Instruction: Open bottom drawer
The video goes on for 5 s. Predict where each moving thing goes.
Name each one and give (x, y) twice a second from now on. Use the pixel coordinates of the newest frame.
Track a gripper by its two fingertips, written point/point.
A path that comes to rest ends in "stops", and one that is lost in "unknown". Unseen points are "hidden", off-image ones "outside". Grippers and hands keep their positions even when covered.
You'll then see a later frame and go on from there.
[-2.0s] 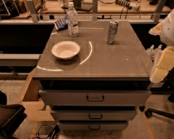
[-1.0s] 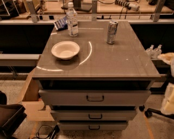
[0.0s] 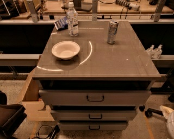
robot gripper with yellow padded fingers: (160, 107)/(163, 138) (157, 108)/(160, 138) (147, 116)/(152, 138) (138, 125)/(144, 138) (129, 129)/(136, 138) (122, 131)/(130, 138) (122, 130)/(127, 138) (115, 130)/(119, 138) (109, 131)/(113, 138) (105, 131)/(107, 138) (101, 127)/(103, 138)

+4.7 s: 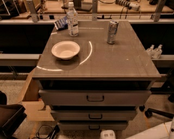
robot gripper with yellow padded fingers: (103, 130)/(105, 138) (100, 125)/(102, 138) (99, 124)/(101, 138) (98, 124)/(99, 138) (97, 125)/(98, 138) (96, 126)/(96, 138) (94, 127)/(95, 138) (94, 127)/(94, 137) (94, 126)/(94, 137) (95, 126)/(95, 135) (95, 126)/(95, 134)

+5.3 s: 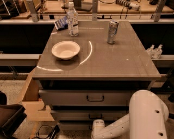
gray drawer with black handle: (93, 126) (93, 126) (93, 126) (93, 127) (93, 129) (93, 130) (93, 131) (93, 131) stops
robot gripper with yellow padded fingers: (95, 126)/(95, 132) (95, 127)/(95, 131) (95, 128)/(95, 130) (95, 129)/(95, 132) (94, 132)/(95, 135) (94, 134)/(94, 137) (94, 136)/(94, 138) (94, 137)/(94, 138) outside outside outside

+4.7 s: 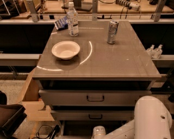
robot gripper with yellow padded fingers: outside outside outside outside outside outside (108, 134)/(109, 136) (107, 130)/(109, 132) (107, 130)/(108, 132) (108, 132)/(110, 134) (109, 133)/(111, 135)

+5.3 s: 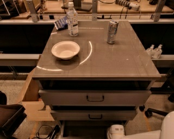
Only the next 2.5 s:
gray drawer with black handle: (93, 132) (93, 133) (93, 135) stops
robot gripper with yellow padded fingers: (109, 135)/(111, 137) (110, 137)/(111, 138) (109, 138)/(110, 138) (108, 138)/(110, 138) outside outside

